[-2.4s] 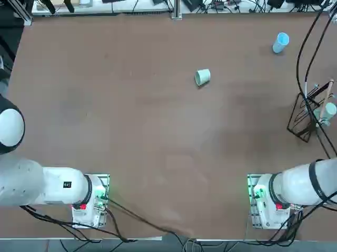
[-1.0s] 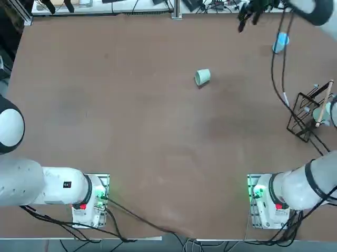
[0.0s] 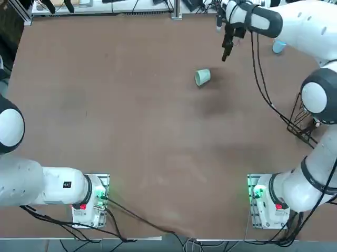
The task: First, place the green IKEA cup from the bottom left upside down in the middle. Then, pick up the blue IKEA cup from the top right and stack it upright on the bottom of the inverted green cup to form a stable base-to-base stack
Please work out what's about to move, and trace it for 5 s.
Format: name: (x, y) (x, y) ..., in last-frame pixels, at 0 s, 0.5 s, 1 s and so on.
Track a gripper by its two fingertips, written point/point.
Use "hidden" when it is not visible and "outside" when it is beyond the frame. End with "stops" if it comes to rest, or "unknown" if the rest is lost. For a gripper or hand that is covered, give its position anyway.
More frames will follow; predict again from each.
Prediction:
green cup: (203, 77) (203, 77) (203, 77) (203, 77) (203, 77) (203, 77) (203, 77) (203, 77) (202, 77) (207, 70) (228, 60)
right gripper: (223, 61)/(223, 47) (214, 70)/(211, 57) (210, 75)/(205, 63) (210, 77)/(204, 65) (211, 78)/(205, 65) (211, 79)/(204, 66) (209, 81)/(204, 68) (208, 83)/(203, 70) (208, 83)/(203, 71) (213, 76)/(208, 64) (234, 66)/(229, 55)

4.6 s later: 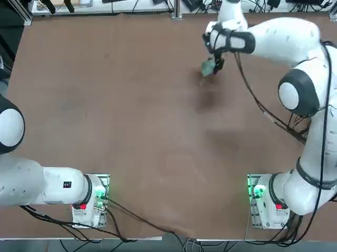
green cup: (209, 67) (234, 58) (259, 49) (276, 52) (267, 68) (263, 77) (261, 83) (258, 89) stops
right gripper: (215, 74)/(210, 62) (240, 63)/(235, 53) (266, 53)/(260, 43) (275, 58)/(277, 48) (264, 73)/(270, 64) (259, 81)/(267, 72) (257, 87)/(265, 77) (255, 92)/(263, 82) (257, 87)/(267, 75) (261, 73)/(271, 60) (263, 52)/(274, 39)

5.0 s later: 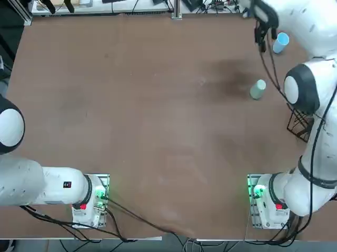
blue cup: (281, 43) (281, 43) (281, 43) (281, 43) (281, 43) (281, 42) (282, 40) (283, 38) (281, 34) (279, 30) (277, 31)
right gripper: (263, 52)/(274, 39) (275, 30)/(288, 22) (287, 22)/(301, 15) (279, 33)/(291, 26) (274, 42)/(285, 36) (274, 46)/(282, 40) (275, 44)/(283, 38) (276, 43)/(283, 36) (274, 38)/(281, 31) (271, 33)/(279, 27) (269, 33)/(276, 27)

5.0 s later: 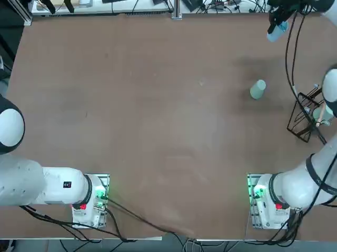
blue cup: (277, 31) (274, 44) (268, 63) (264, 72) (265, 75) stops
right gripper: (269, 33)/(276, 27) (265, 46)/(273, 39) (260, 65)/(267, 59) (256, 74)/(263, 68) (257, 77)/(265, 71) (258, 78)/(266, 73) (258, 80)/(266, 74) (258, 81)/(266, 75) (256, 82)/(267, 77) (254, 81)/(268, 76) (256, 73)/(271, 69)

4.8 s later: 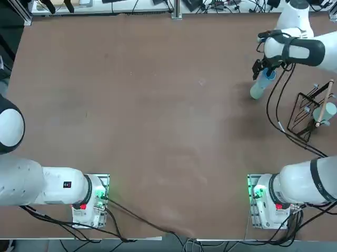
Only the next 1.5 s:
right gripper: (254, 79)/(269, 75) (259, 67)/(273, 63) (264, 52)/(280, 49) (271, 34)/(288, 31)

